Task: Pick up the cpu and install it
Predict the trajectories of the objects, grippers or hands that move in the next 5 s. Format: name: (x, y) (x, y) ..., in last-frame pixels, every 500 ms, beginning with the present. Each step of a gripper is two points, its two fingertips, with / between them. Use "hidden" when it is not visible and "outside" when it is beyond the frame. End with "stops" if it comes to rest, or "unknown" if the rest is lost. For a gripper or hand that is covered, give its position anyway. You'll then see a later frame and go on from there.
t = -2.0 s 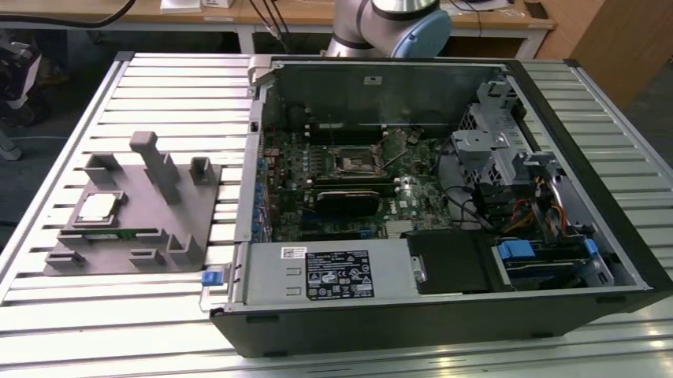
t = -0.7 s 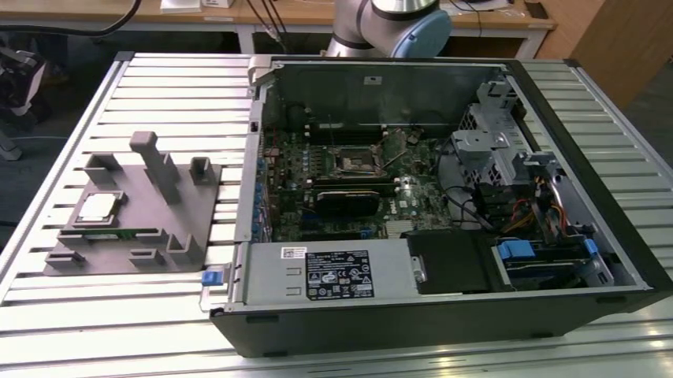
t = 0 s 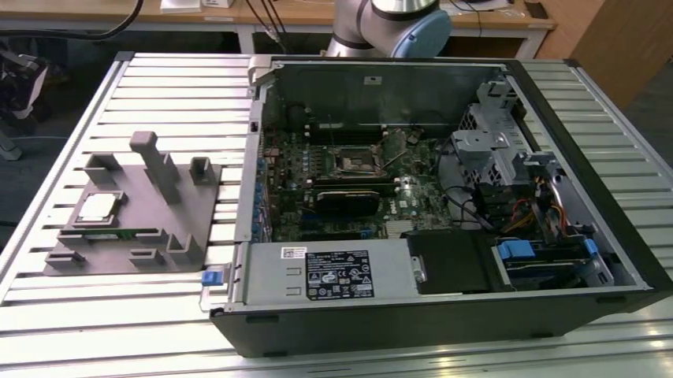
gripper: (47, 150)/(47, 150) (48, 153)/(48, 153) (50, 156)/(49, 156) (51, 160)/(50, 160) (53, 164)/(52, 164) (57, 168)/(57, 168) (59, 169)/(59, 169) (62, 171)/(62, 171) (64, 173)/(63, 173) stops

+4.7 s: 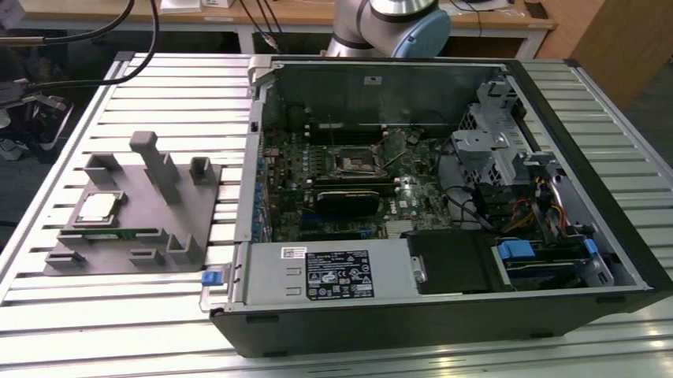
gripper: (68, 174)/(67, 174) (69, 175)/(69, 175) (71, 177)/(70, 177) (72, 178)/(72, 178) (76, 180)/(71, 180) (86, 182)/(68, 182) (95, 184)/(64, 184) (99, 184)/(60, 184) stops

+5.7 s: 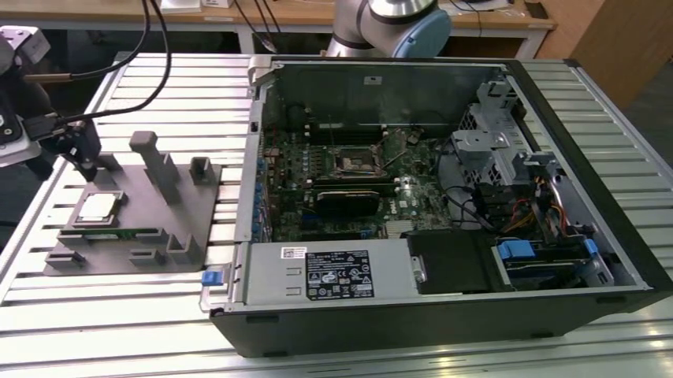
gripper: (103, 189)/(65, 188) (105, 190)/(67, 190) (107, 192)/(68, 192) (110, 193)/(68, 193) (111, 195)/(69, 194) (112, 196)/(70, 196) (113, 197)/(71, 197) (116, 201)/(75, 201) (118, 203)/(78, 203) stops

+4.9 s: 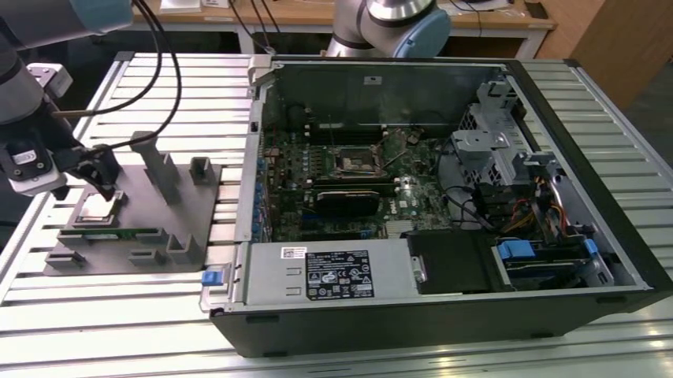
gripper: (120, 206)/(80, 206) (121, 207)/(81, 207) (122, 208)/(82, 208) (124, 210)/(85, 210) (125, 212)/(86, 212) (127, 213)/(88, 213) (128, 214)/(89, 214) stops

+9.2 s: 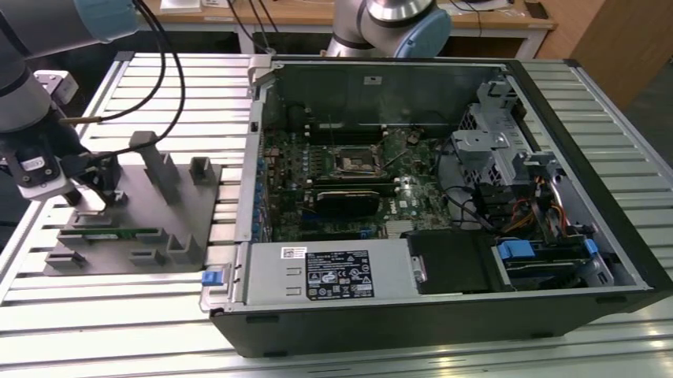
silver square CPU: (91, 200) (91, 199) (91, 199) (90, 198) (90, 198) (89, 197) (89, 197) (87, 195) (85, 192) (82, 189) (80, 187)
gripper: (121, 210)/(92, 210) (120, 209)/(92, 210) (120, 209)/(91, 209) (120, 209)/(91, 209) (119, 208)/(91, 208) (119, 208)/(90, 208) (118, 207)/(89, 207) (117, 205)/(88, 205) (115, 203)/(85, 203) (113, 201)/(83, 201) (111, 198)/(81, 198)

